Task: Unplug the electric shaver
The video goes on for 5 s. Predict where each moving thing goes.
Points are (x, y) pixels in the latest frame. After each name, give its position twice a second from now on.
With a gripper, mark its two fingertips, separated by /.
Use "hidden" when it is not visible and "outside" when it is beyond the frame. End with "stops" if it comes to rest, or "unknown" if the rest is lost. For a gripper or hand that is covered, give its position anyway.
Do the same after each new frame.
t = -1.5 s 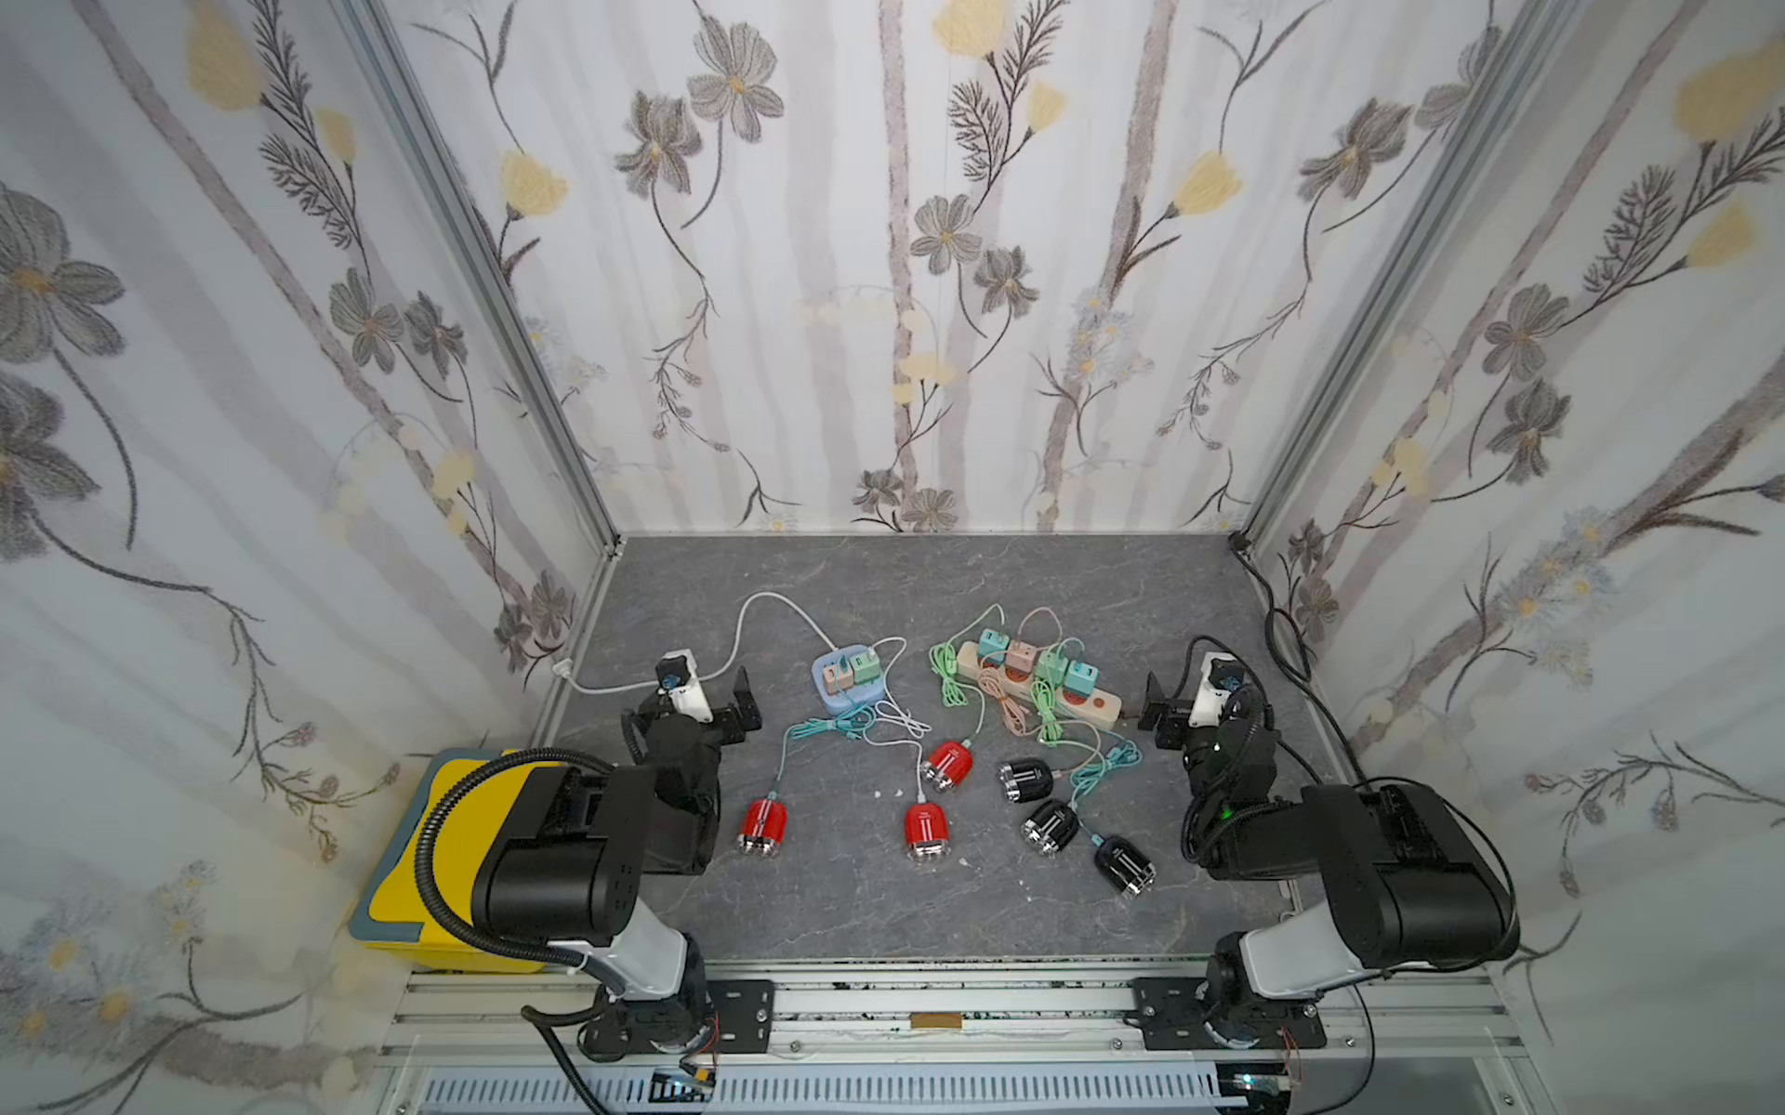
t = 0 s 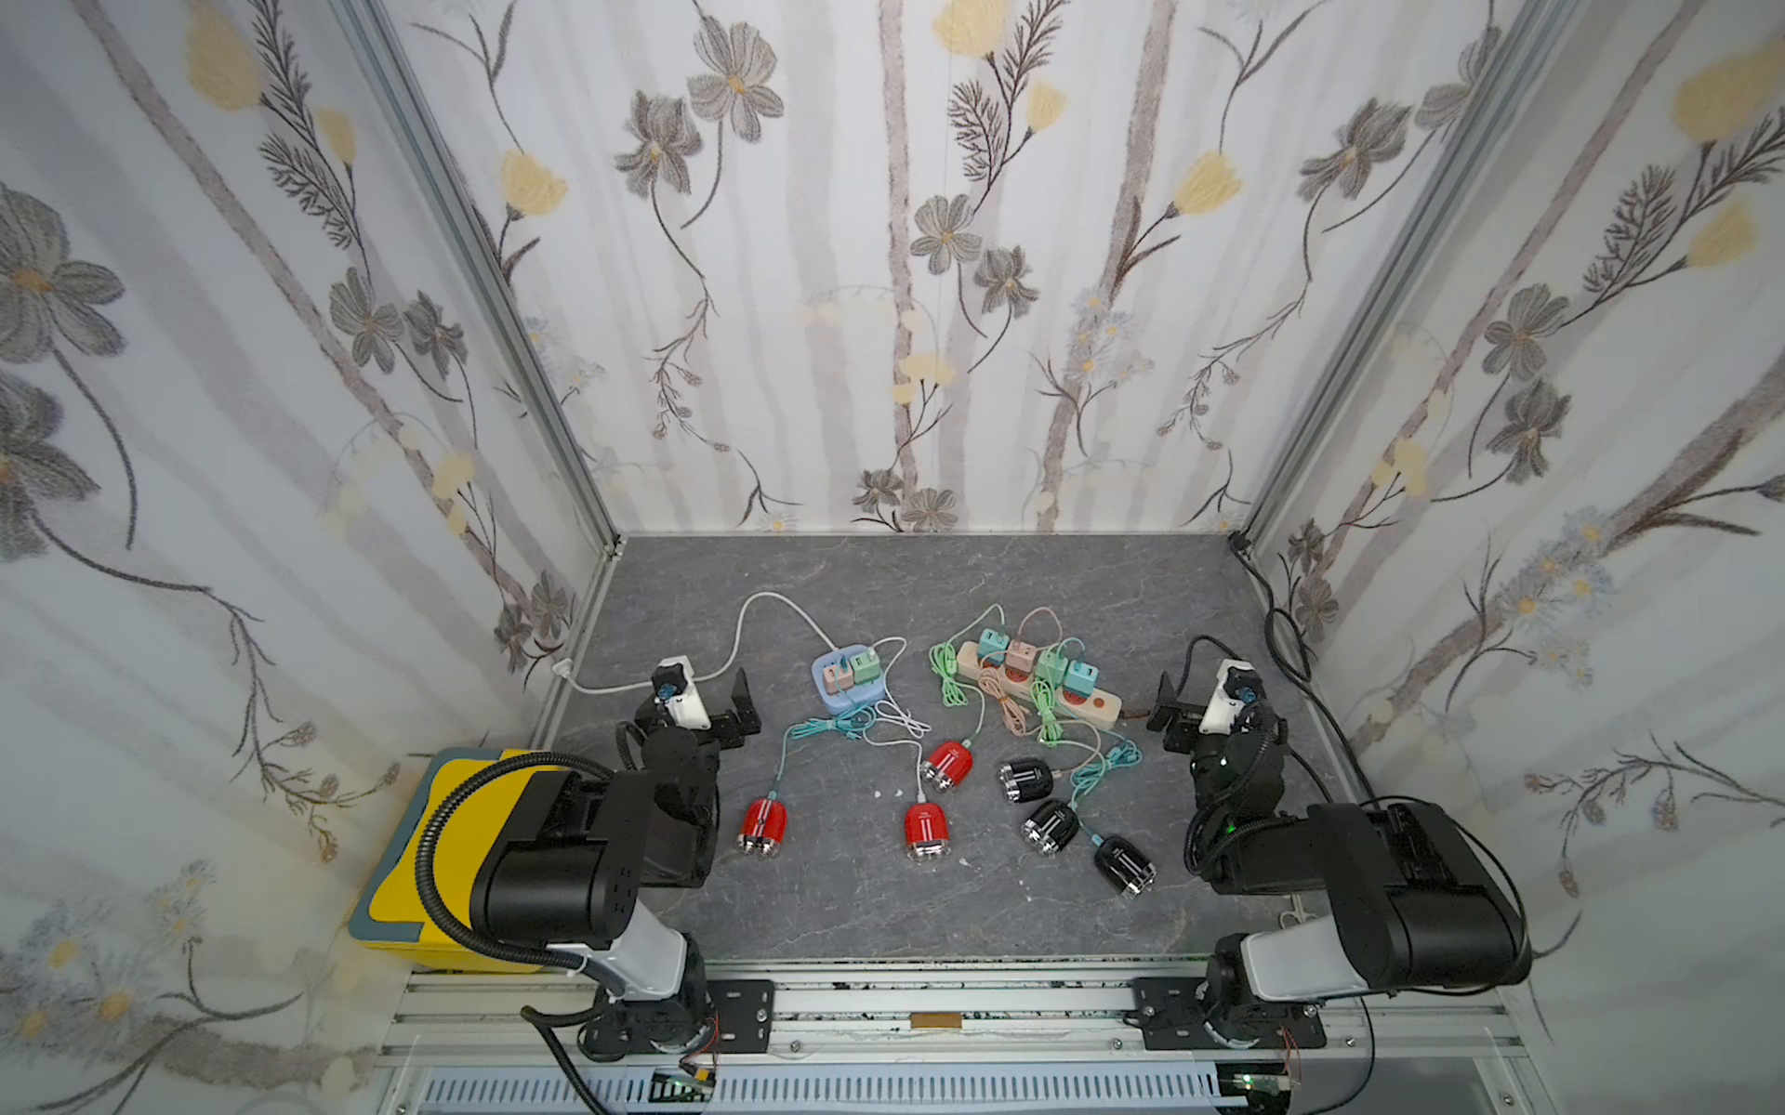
beige power strip: (1035, 683) (1035, 683) (1035, 683) (1035, 683) (1035, 683) (1035, 683) (1035, 683) (1035, 680) (1034, 666) (1029, 649) (1027, 638)
blue socket cube: (848, 677) (848, 677) (848, 677) (848, 675) (845, 662) (830, 643) stops
teal charging cable: (1102, 764) (1102, 764) (1102, 764) (1102, 764) (1102, 764) (1102, 764) (1100, 764) (1089, 764) (1074, 753) (1078, 740) (1083, 727)
robot's left gripper: (668, 685)/(737, 674) (693, 629)/(767, 620) (792, 689)/(854, 679) (834, 717)/(889, 697) (859, 708)/(911, 684) (841, 678)/(893, 654) (860, 682)/(916, 667) (872, 691)/(926, 685) (870, 697)/(924, 691) (870, 702)/(924, 696) (878, 706)/(933, 703)
robot's right gripper: (1164, 675)/(1236, 686) (1141, 641)/(1211, 652) (1069, 687)/(1125, 691) (1053, 698)/(1100, 712) (1053, 683)/(1094, 704) (1055, 655)/(1093, 678) (1057, 666)/(1100, 686) (1027, 686)/(1075, 707) (1019, 657)/(1068, 681) (1010, 634)/(1058, 657) (1020, 625)/(1070, 645)

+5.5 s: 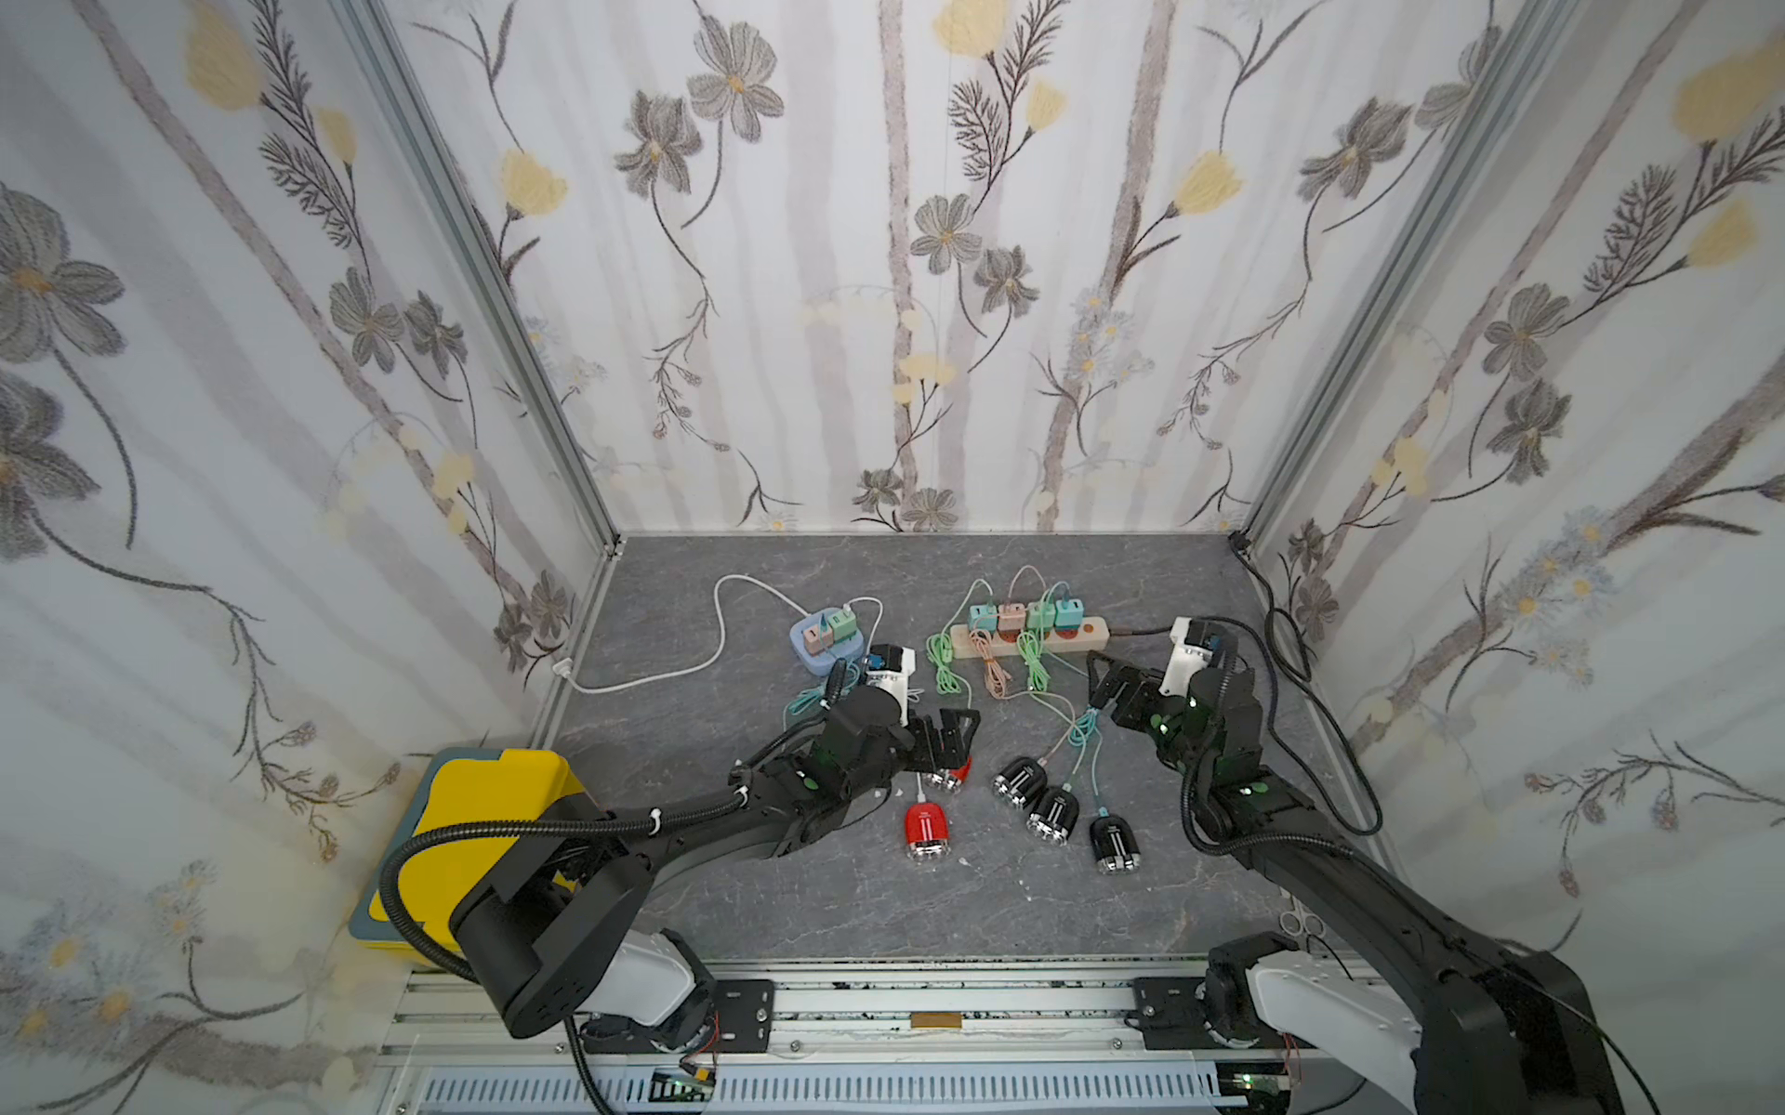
black electric shaver: (1113, 842) (1113, 842) (1113, 842) (1113, 842) (1113, 842) (1113, 842) (1112, 841) (1109, 840) (1093, 838) (1061, 836) (1047, 830)
robot's left gripper: (917, 714)/(975, 716) (971, 683)/(1028, 676) (965, 658)/(1021, 647) (971, 636)/(1026, 629) (985, 670)/(1047, 668) (1055, 771)/(1125, 771) (1092, 817)/(1158, 819) (1091, 825)/(1150, 835) (1054, 826)/(1105, 842) (1042, 822)/(1088, 838) (1035, 821)/(1071, 834)
robot's right gripper: (1091, 654)/(1147, 671) (1118, 697)/(1178, 712) (1112, 697)/(1168, 713) (1114, 690)/(1173, 707) (1111, 708)/(1163, 727) (1167, 685)/(1233, 701) (1180, 703)/(1256, 719) (1176, 712)/(1252, 727) (1167, 712)/(1242, 727) (1162, 712)/(1236, 726) (1155, 712)/(1227, 725)

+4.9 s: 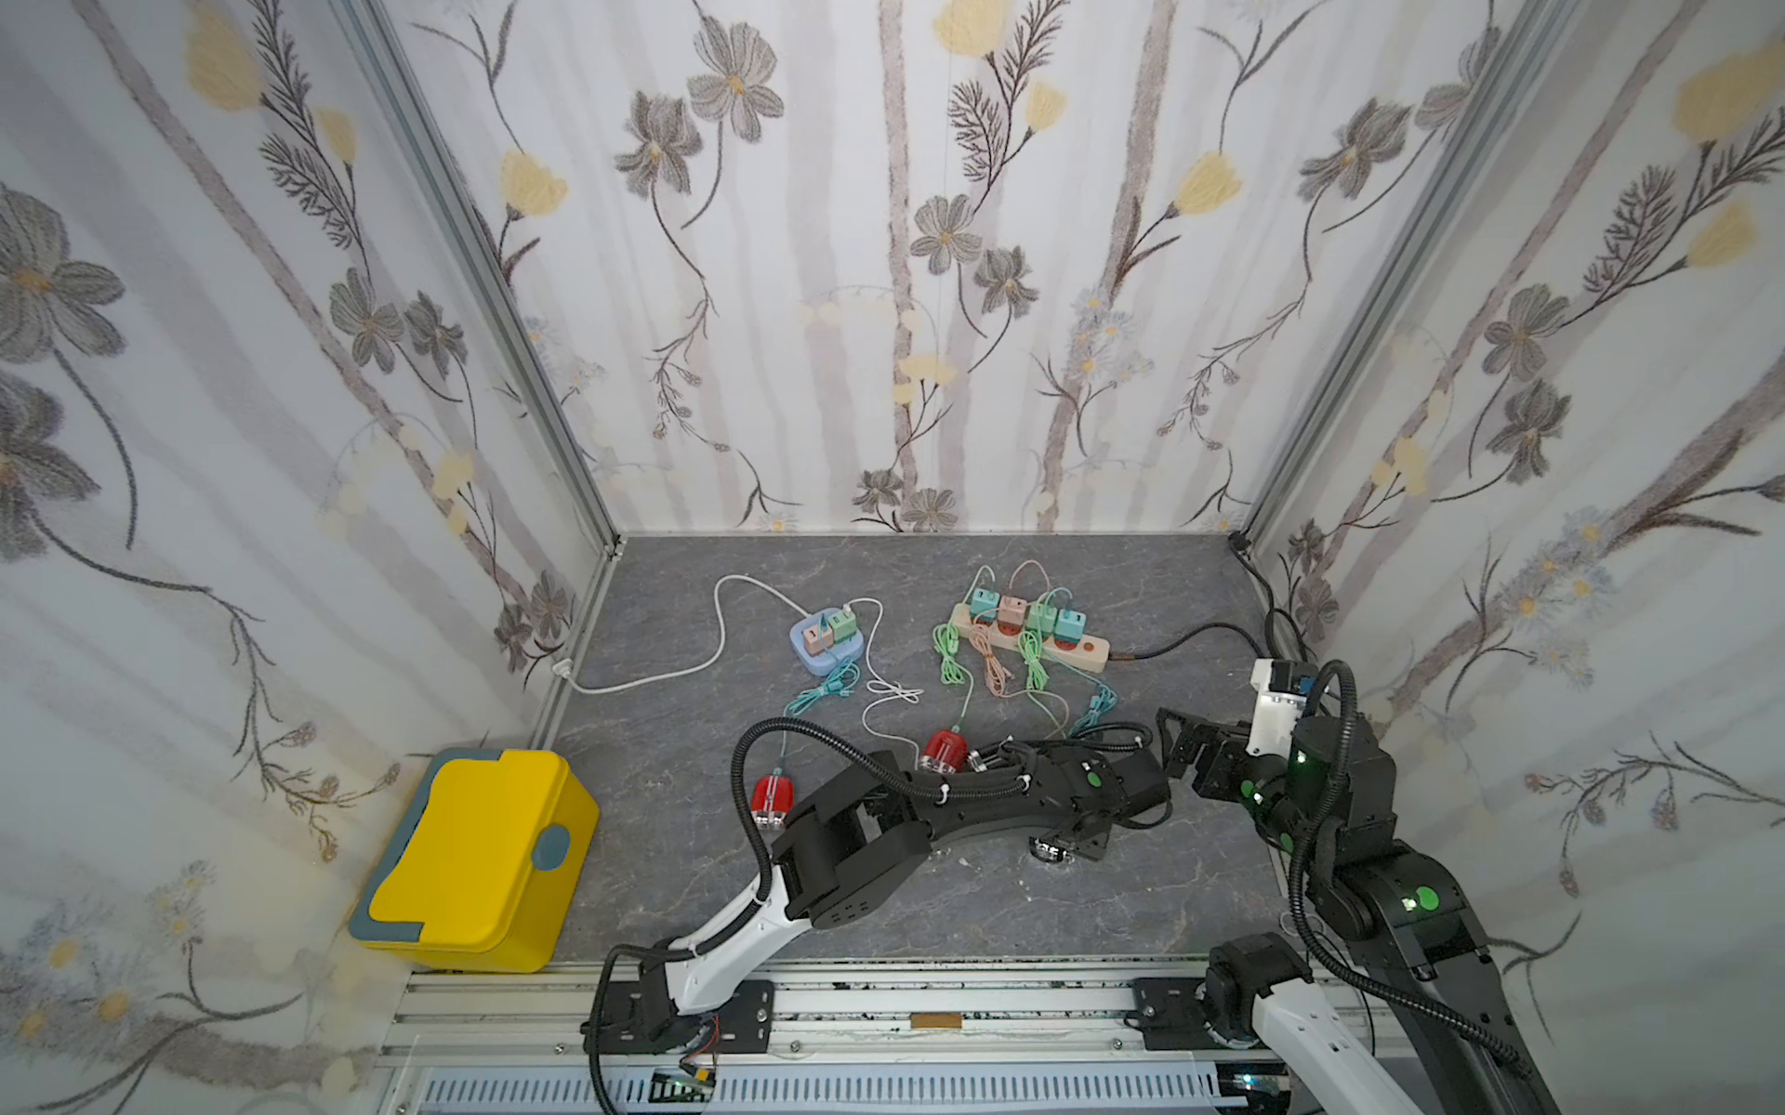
black electric shaver: (1054, 836) (1020, 807) (1002, 800) (1009, 795) (1018, 794) (1018, 797) (1018, 834) (1063, 853) (1085, 850) stops
black electric shaver: hidden hidden hidden hidden hidden hidden (996, 755) (996, 755) (1004, 755) (1004, 755) (1044, 747)
robot's left gripper: (1041, 821)/(1079, 836) (1001, 802)/(1037, 814) (996, 783)/(1026, 797) (1009, 766)/(1037, 785) (1019, 766)/(1046, 787) (1018, 766)/(1046, 788) (1015, 804)/(1043, 830) (1056, 828)/(1088, 850) (1075, 828)/(1108, 847) (1078, 823)/(1128, 852) (1041, 755)/(1105, 779)
robot's right gripper: (1161, 712)/(1234, 725) (1103, 738)/(1151, 750) (1077, 737)/(1102, 748) (1044, 748)/(1059, 754) (1028, 750)/(1038, 755) (1035, 744)/(1037, 745) (1052, 726)/(1053, 727) (1107, 758)/(1109, 759) (1128, 758)/(1129, 759) (1132, 757)/(1133, 757) (1173, 724)/(1175, 725)

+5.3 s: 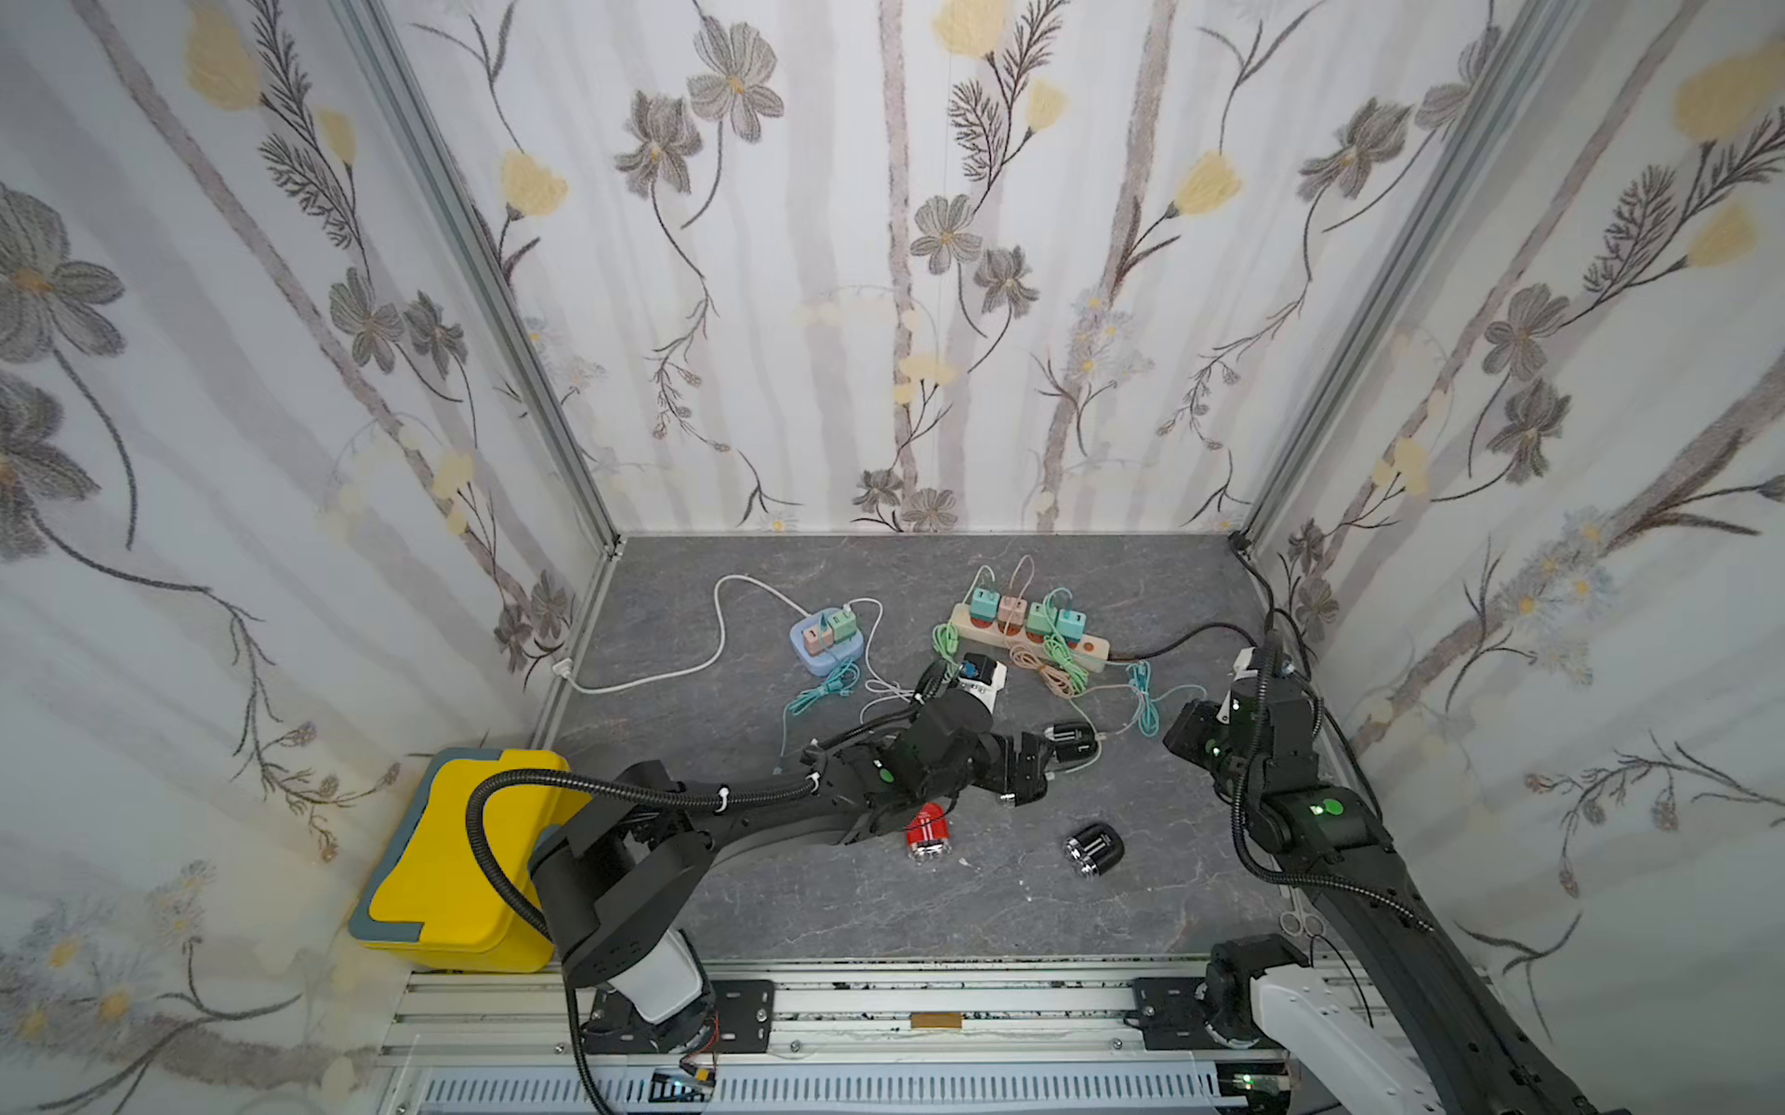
robot's left gripper: (986, 730)/(1049, 747) (984, 735)/(1041, 753) (1016, 761)/(1068, 782) (1025, 784)/(1076, 811) (1019, 782)/(1071, 808) (1006, 785)/(1058, 807) (966, 743)/(1022, 754) (919, 708)/(975, 711) (927, 649)/(982, 655) (936, 670)/(990, 668) (939, 686)/(989, 682)
robot's right gripper: (1188, 708)/(1191, 709) (1177, 715)/(1179, 716) (1175, 741)/(1177, 742) (1175, 719)/(1177, 721) (1152, 722)/(1154, 723) (1143, 718)/(1144, 719) (1162, 693)/(1191, 712) (1114, 673)/(1147, 683) (1100, 644)/(1134, 650) (1083, 648)/(1111, 652) (1073, 618)/(1103, 619)

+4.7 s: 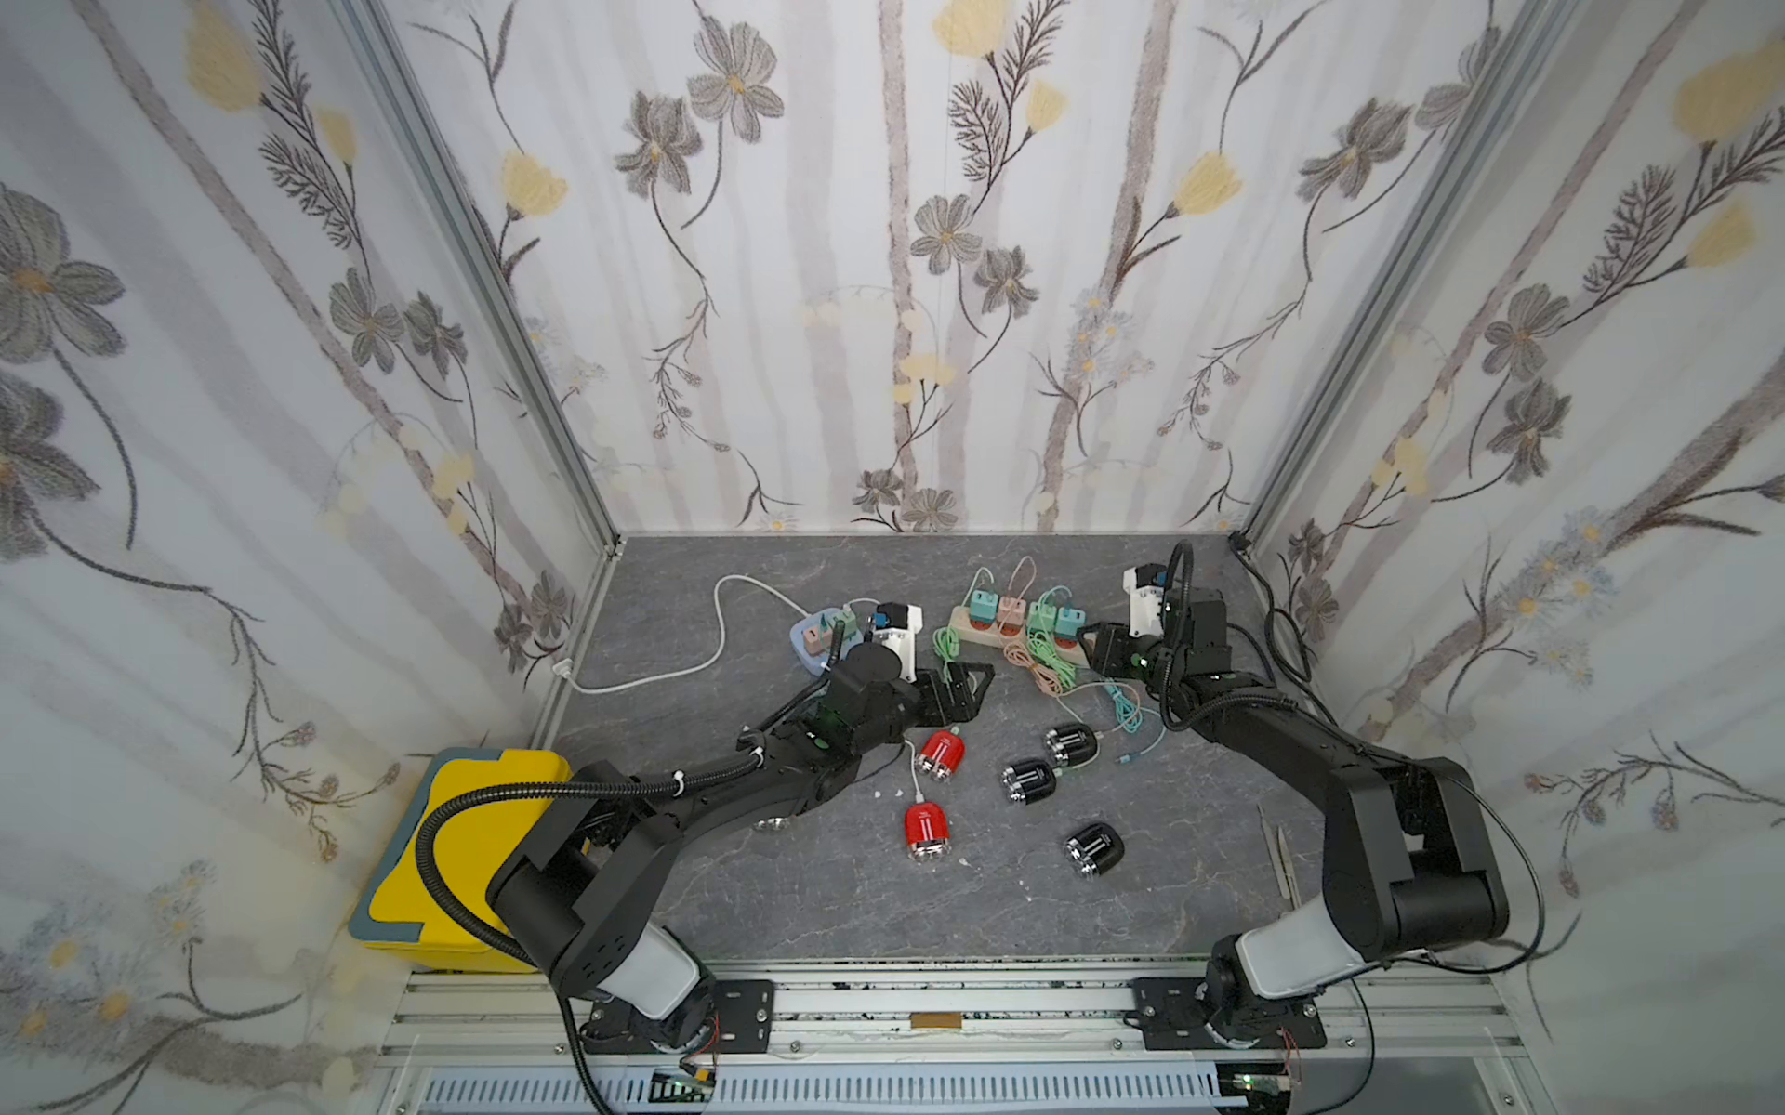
beige power strip: (1029, 636) (1029, 636) (1029, 636) (1029, 636) (1022, 641) (990, 658) (993, 660) (990, 658) (1020, 661) (1038, 663) (1038, 663)
black electric shaver: (1071, 744) (1071, 744) (1071, 744) (1071, 744) (1069, 745) (1051, 753) (1046, 761) (1043, 761) (1034, 771) stops
black electric shaver: (1029, 780) (1029, 780) (1029, 780) (1029, 780) (1028, 782) (1020, 792) (1015, 800) (1015, 803) (1008, 818) stops
teal charging cable: (1124, 705) (1124, 703) (1124, 702) (1124, 702) (1120, 715) (1093, 747) (1082, 750) (1079, 750) (1076, 769) stops
robot's left gripper: (936, 673)/(989, 669) (942, 685)/(991, 681) (958, 689)/(1005, 688) (962, 690)/(1007, 691) (959, 694)/(1005, 694) (957, 697)/(1003, 697) (953, 698)/(1000, 699) (937, 698)/(981, 691) (945, 699)/(989, 694) (958, 711)/(999, 707) (972, 705)/(1012, 702)
robot's right gripper: (1079, 632)/(1105, 635) (1069, 612)/(1101, 610) (1059, 610)/(1094, 604) (1047, 612)/(1079, 604) (1037, 631)/(1064, 624) (1000, 650)/(1025, 647) (1015, 659)/(1042, 653) (1012, 663)/(1025, 659) (1042, 673)/(1056, 671) (1054, 671)/(1068, 670) (1055, 677)/(1087, 675)

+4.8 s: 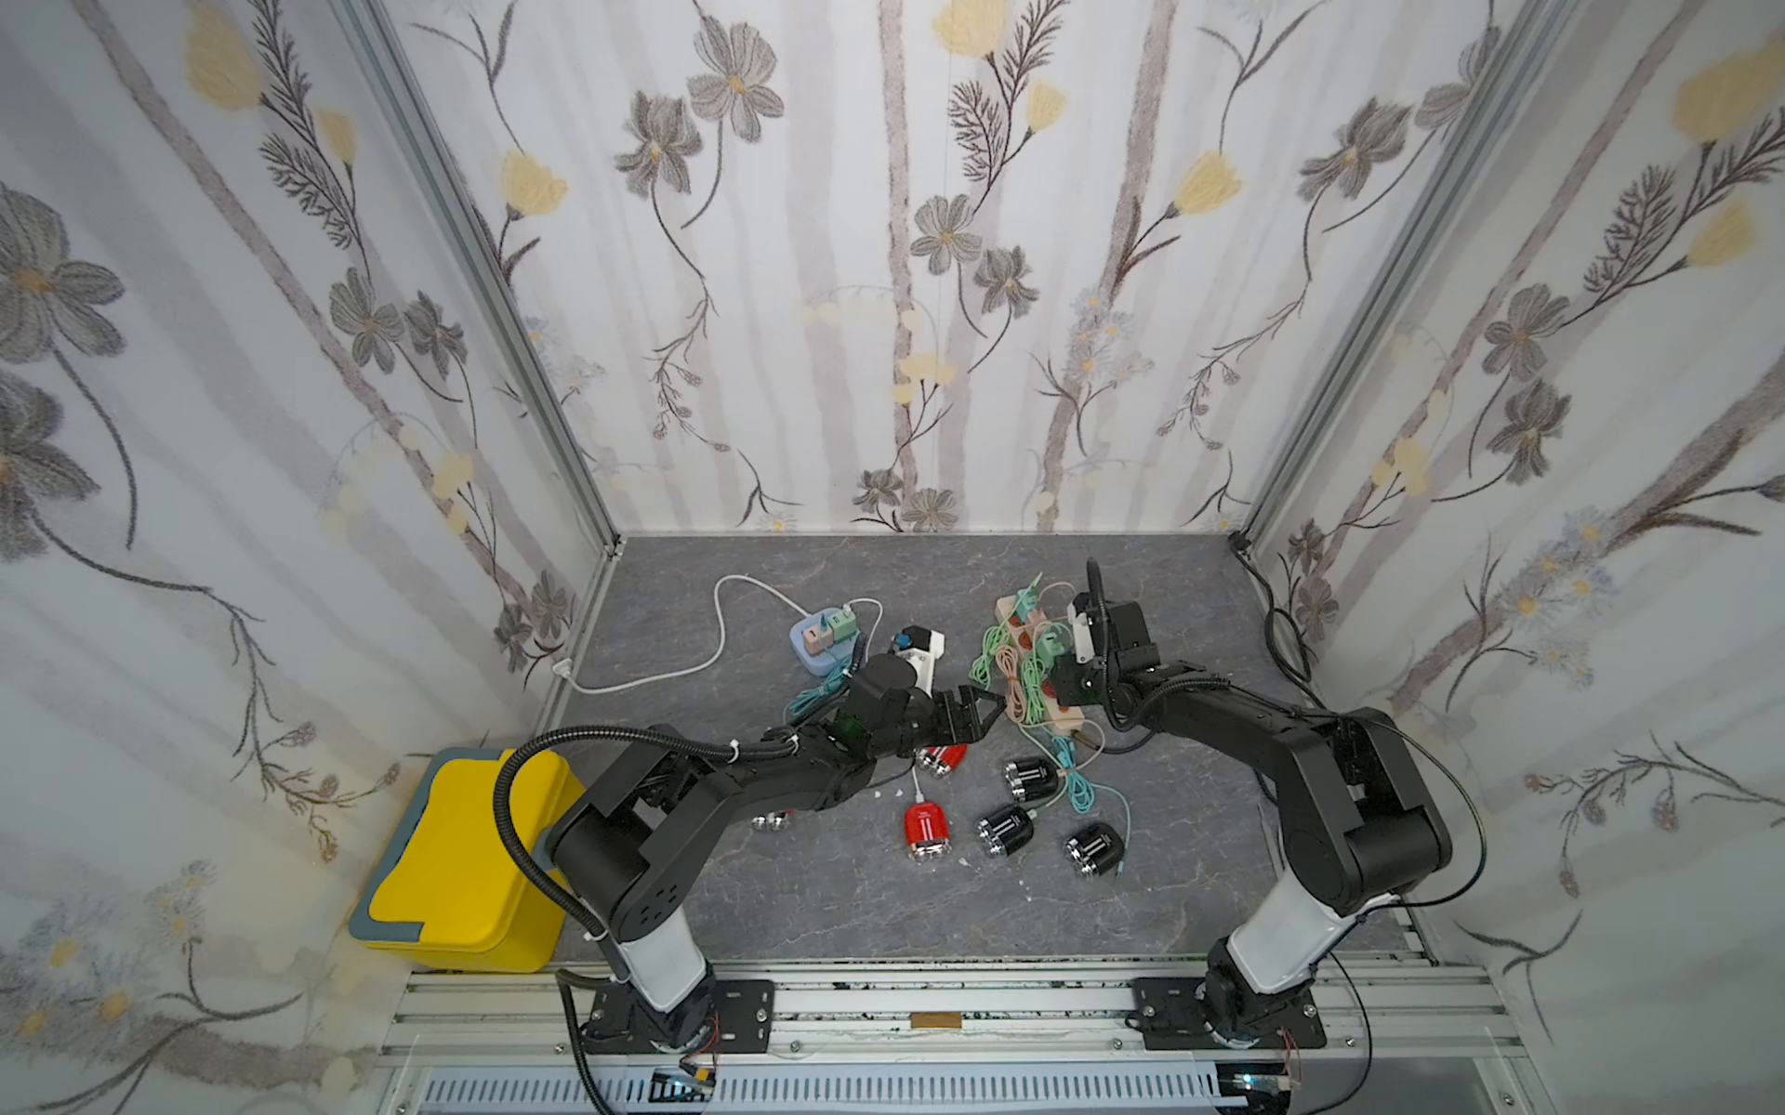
black electric shaver: (1029, 778) (1029, 778) (1029, 778) (1031, 778) (1032, 778) (1030, 777) (1007, 772) (999, 772) stops
robot's left gripper: (962, 706)/(1003, 702) (1001, 690)/(1037, 689) (1026, 699)/(1057, 701) (1028, 697)/(1056, 700) (1036, 701)/(1055, 704) (1034, 689)/(1035, 689) (992, 673)/(994, 673) (961, 655)/(985, 656) (979, 688)/(1004, 686) (1018, 692)/(1035, 687) (1037, 690)/(1046, 686)
robot's right gripper: (1053, 674)/(1079, 672) (1064, 693)/(1091, 692) (1078, 699)/(1102, 701) (1078, 707)/(1101, 709) (1078, 708)/(1102, 710) (1086, 707)/(1109, 709) (1081, 714)/(1107, 716) (1069, 681)/(1096, 683) (1062, 664)/(1089, 663) (1058, 669)/(1074, 668) (1055, 678)/(1069, 677)

